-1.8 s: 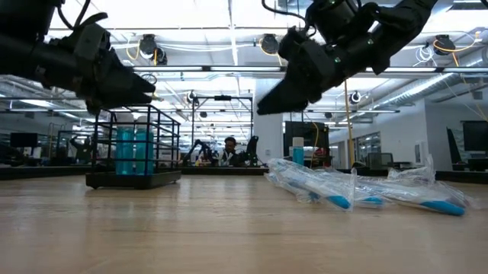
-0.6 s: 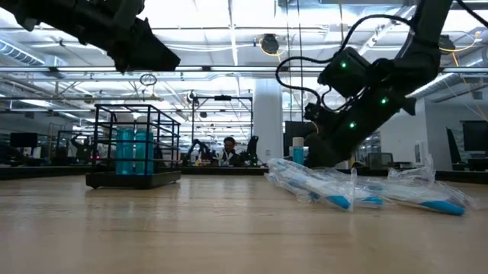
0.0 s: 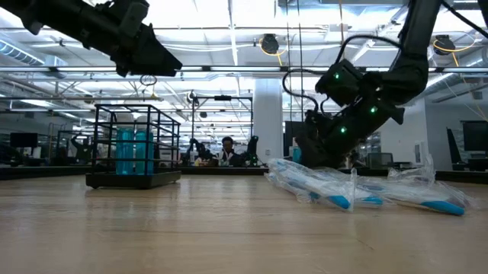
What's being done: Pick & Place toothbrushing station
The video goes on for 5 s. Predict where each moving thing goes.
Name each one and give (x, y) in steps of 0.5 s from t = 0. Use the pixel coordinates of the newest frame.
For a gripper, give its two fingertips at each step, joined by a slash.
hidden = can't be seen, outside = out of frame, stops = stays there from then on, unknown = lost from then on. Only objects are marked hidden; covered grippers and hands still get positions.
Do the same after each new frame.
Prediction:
blue mouthwash bottle with white cap: (298, 155) (298, 155) (298, 155) (280, 130) (261, 105) (251, 92) (251, 94) (252, 97) (245, 81) (217, 66) (169, 72)
robot's left gripper: (177, 73)/(182, 67) (176, 79)/(181, 72) (176, 79)/(181, 72) (178, 75)/(183, 67) (200, 73)/(203, 63) (251, 68)/(254, 55) (265, 76)/(266, 62) (263, 81)/(264, 69) (260, 71)/(261, 65) (223, 32)/(225, 28) (173, 55)/(175, 51)
robot's right gripper: (298, 177)/(312, 176) (296, 179)/(310, 178) (297, 176)/(305, 175) (275, 152)/(278, 153) (253, 117)/(252, 121) (241, 105)/(237, 109) (243, 111)/(239, 116) (243, 114)/(240, 119) (241, 114)/(238, 119) (245, 123)/(246, 131) (268, 98)/(267, 108)

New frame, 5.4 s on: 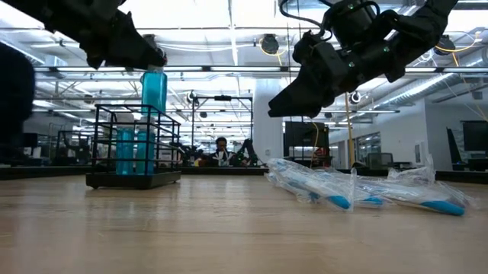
blue mouthwash bottle with white cap: (154, 87) (150, 105) (146, 123) (150, 131) (148, 141) stops
plastic-wrapped purple and white toothbrush: (384, 177) (384, 177) (384, 177) (384, 177) (384, 177) (384, 177) (384, 177) (384, 177) (388, 177) (362, 160) (293, 113)
plastic-wrapped purple and white toothbrush: (400, 183) (400, 183) (400, 183) (400, 183) (400, 183) (400, 183) (400, 183) (400, 183) (402, 183) (407, 183) (410, 183)
robot's left gripper: (159, 69)/(162, 66) (154, 78)/(156, 74) (155, 98)/(157, 96) (160, 111)/(163, 110) (158, 110)/(166, 106) (161, 75)/(167, 64) (154, 33)/(158, 18) (156, 41)/(160, 29) (156, 44)/(160, 32) (155, 44)/(159, 33) (165, 52)/(169, 40)
robot's right gripper: (270, 105)/(271, 113) (269, 103)/(270, 111) (269, 103)/(270, 111) (269, 103)/(270, 111) (269, 103)/(270, 111) (274, 111)/(274, 118) (326, 139)/(331, 141) (327, 178)/(334, 177) (327, 188)/(333, 187) (307, 166)/(309, 166) (250, 73)/(251, 75)

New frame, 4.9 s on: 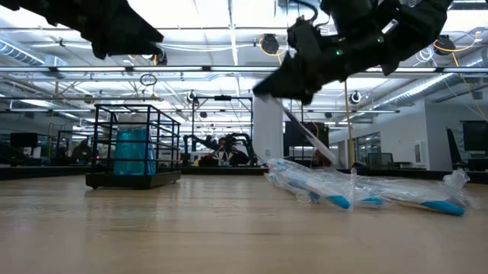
plastic-wrapped purple and white toothbrush: (300, 128) (268, 56) (265, 51) (265, 52) (242, 61) (189, 77) (145, 95) (141, 117) (143, 126) (147, 127) (148, 128)
robot's left gripper: (160, 50)/(164, 38) (207, 33)/(210, 16) (257, 29)/(263, 12) (271, 31)/(277, 16) (254, 20)/(254, 20) (179, 28)/(179, 28) (158, 68)/(158, 68) (154, 94)/(155, 94) (155, 107)/(159, 105) (157, 74)/(166, 65) (158, 58)/(165, 47)
robot's right gripper: (255, 91)/(256, 93) (252, 1)/(251, 5) outside/(252, 1) outside outside/(252, 5) outside/(279, 10) (280, 18)/(282, 28) (280, 18)/(282, 28) (281, 23)/(283, 33) (315, 69)/(316, 80) (423, 144)/(434, 146)

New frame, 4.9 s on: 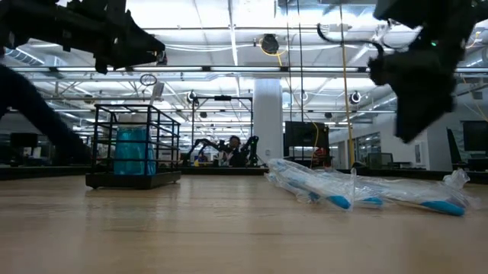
plastic-wrapped purple and white toothbrush: (410, 183) (411, 183) (413, 183) (416, 182) (420, 182) (421, 182) (408, 181) (366, 147) (293, 75) (284, 46) (285, 47)
robot's left gripper: (158, 57)/(165, 46) (158, 58)/(165, 48) (158, 60)/(165, 49) (158, 59)/(165, 48) (158, 59)/(165, 48) (158, 61)/(166, 50) (158, 63)/(166, 53) (163, 58)/(168, 44) (193, 44)/(195, 29) (260, 30)/(268, 15) (287, 18)/(294, 2)
robot's right gripper: (403, 136)/(411, 141) (461, 155)/(478, 153) (452, 191)/(470, 190) (374, 167)/(387, 171) (365, 157)/(375, 160) (374, 188)/(383, 186) (378, 195)/(382, 193) (302, 134)/(302, 135) (270, 36)/(270, 37) (271, 1)/(270, 3) outside/(270, 1)

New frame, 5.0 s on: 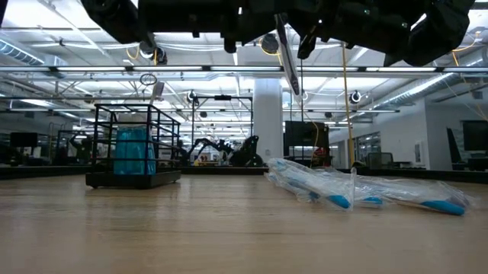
plastic-wrapped purple and white toothbrush: (285, 47) (286, 51) (231, 48) (173, 58) (145, 79) (140, 100) (141, 115) (144, 122) (148, 122) (151, 123) (152, 123)
robot's left gripper: (287, 18)/(294, 2) (290, 23)/(291, 22) (243, 13)/(244, 12) (169, 44)/(169, 43) (151, 67)/(152, 66) (147, 82)/(148, 81) (153, 103)/(154, 102) (155, 113)/(156, 112) (154, 104)/(162, 98) (151, 86)/(160, 76) (160, 38)/(166, 25)
robot's right gripper: outside/(270, 1) (270, 1)/(269, 7) outside/(290, 18) (303, 21)/(302, 35) (303, 23)/(302, 36) (303, 23)/(302, 36) (303, 23)/(302, 36) (303, 23)/(302, 36) (303, 26)/(302, 39) (304, 32)/(303, 45) (316, 58)/(317, 67)

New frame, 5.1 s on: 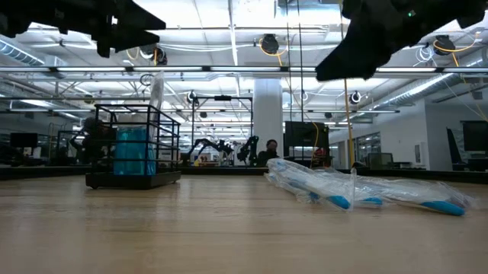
plastic-wrapped purple and white toothbrush: (366, 183) (366, 183) (366, 183) (366, 183) (365, 182) (364, 182) (362, 181) (362, 181) (338, 159) (265, 87) (247, 62)
robot's left gripper: (161, 37)/(166, 25) (161, 50)/(168, 39) (161, 60)/(169, 50) (160, 64)/(168, 54) (160, 67)/(168, 58) (160, 67)/(167, 59) (160, 70)/(167, 61) (160, 70)/(167, 61) (159, 71)/(167, 60) (176, 63)/(181, 48) (188, 62)/(192, 48)
robot's right gripper: (318, 71)/(319, 79) (344, 174)/(344, 172) (357, 189)/(358, 183) (340, 182)/(345, 176) (333, 182)/(339, 179) (335, 169)/(344, 167) (334, 197)/(343, 194) (335, 198)/(338, 197) (290, 148)/(290, 148) (240, 49)/(240, 50) (229, 21)/(229, 22)

